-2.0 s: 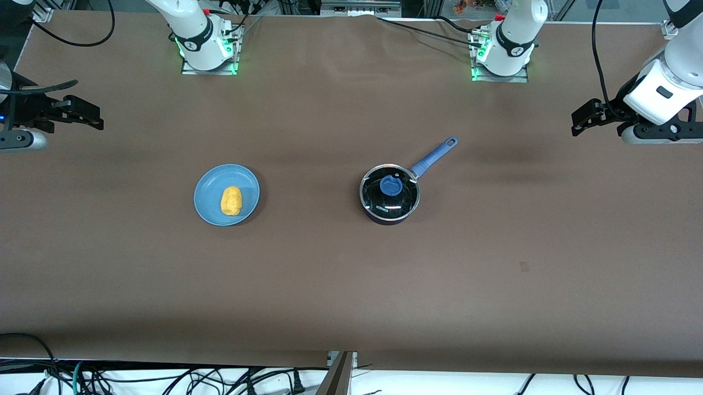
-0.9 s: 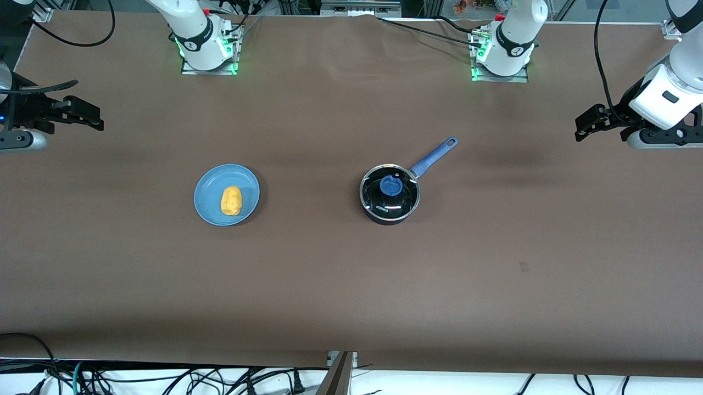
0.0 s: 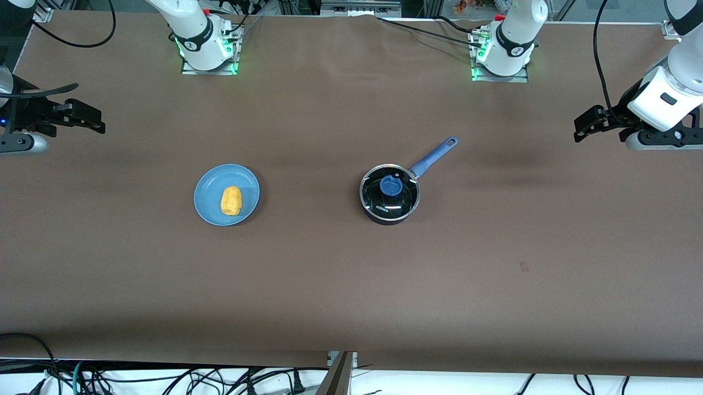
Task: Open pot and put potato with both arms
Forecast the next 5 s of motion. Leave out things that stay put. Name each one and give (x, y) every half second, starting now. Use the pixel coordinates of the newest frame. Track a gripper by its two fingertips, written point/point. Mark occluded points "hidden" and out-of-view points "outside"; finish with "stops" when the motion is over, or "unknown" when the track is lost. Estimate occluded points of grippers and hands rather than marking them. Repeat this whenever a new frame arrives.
robot's left gripper: (577, 138)/(619, 137) (576, 139)/(618, 138) (568, 136)/(609, 136) (522, 137)/(560, 138) (432, 152)/(467, 149) (384, 163)/(416, 156) (374, 180)/(404, 174) (372, 183)/(403, 179) (374, 186)/(403, 183) (381, 189)/(402, 188) (382, 190)/(403, 189)
robot's right gripper: (57, 133)/(102, 129) (57, 133)/(102, 130) (58, 134)/(102, 131) (60, 144)/(104, 141) (85, 171)/(126, 168) (158, 210)/(193, 207) (191, 220)/(223, 219) (201, 209)/(231, 210) (215, 200)/(244, 202) stops

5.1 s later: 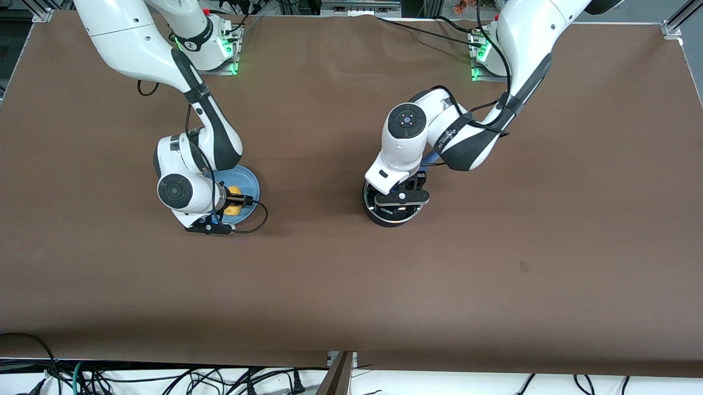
glass lid with blue knob: (394, 194) (419, 194) (481, 193) (547, 185) (550, 189) (543, 192) (537, 197) (532, 204) stops
yellow potato: (231, 201) (231, 202) (238, 208) (313, 204) (367, 209) (385, 198) (391, 184) stops
robot's left gripper: (384, 191)/(405, 190) (405, 189)/(428, 187) (468, 188)/(493, 189) (548, 178)/(572, 184) (540, 181)/(561, 187) (537, 187)/(557, 193) (532, 193)/(552, 199) (531, 199)/(560, 207) (545, 188)/(577, 196) (587, 150)/(630, 159) (562, 138)/(608, 148)
robot's right gripper: (217, 200)/(245, 202) (222, 201)/(240, 202) (225, 207)/(244, 209) (304, 197)/(323, 203) (368, 209)/(386, 215) (377, 204)/(400, 210) (334, 204)/(365, 209) (243, 218)/(278, 217) (135, 207)/(174, 202) (67, 154)/(113, 149) (43, 120)/(90, 117)

